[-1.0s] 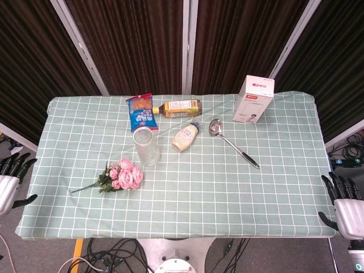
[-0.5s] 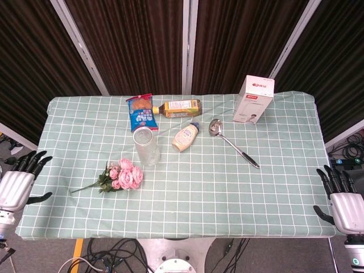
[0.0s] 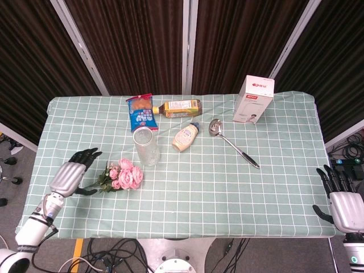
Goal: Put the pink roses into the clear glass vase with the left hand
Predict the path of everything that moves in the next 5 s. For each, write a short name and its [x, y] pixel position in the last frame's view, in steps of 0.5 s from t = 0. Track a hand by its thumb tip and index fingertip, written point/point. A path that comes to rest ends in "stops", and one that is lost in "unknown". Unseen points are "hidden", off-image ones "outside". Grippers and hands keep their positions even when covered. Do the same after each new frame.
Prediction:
pink rose bouquet: [117, 177] [117, 177] [118, 181] [117, 181] [107, 179] [82, 142] [70, 104] [72, 91] [100, 99] [122, 118] [131, 125]
left robot hand: [97, 191]/[102, 152] [112, 187]/[118, 152] [128, 198]/[135, 163] [126, 192]/[133, 163] [120, 186]/[120, 166] [96, 149]/[89, 127] [80, 111]/[61, 87] [75, 86]/[43, 68] [103, 95]/[77, 77] [126, 121]/[111, 97] [127, 131]/[113, 102]
right robot hand: [314, 206]/[317, 168] [315, 206]/[318, 169] [318, 205]/[325, 168] [320, 205]/[327, 169] [322, 203]/[331, 168] [322, 202]/[332, 168] [321, 203]/[331, 167] [321, 203]/[330, 168] [323, 204]/[332, 168] stops

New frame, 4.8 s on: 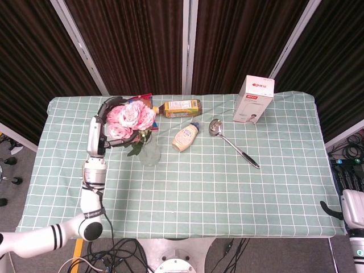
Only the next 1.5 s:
left robot hand: [137, 132]/[127, 101] [112, 130]/[93, 104] [75, 160]/[63, 129] [45, 183]/[39, 149]
right robot hand: [321, 202]/[332, 167] [322, 200]/[333, 167] [319, 203]/[328, 168] [317, 205]/[324, 168]

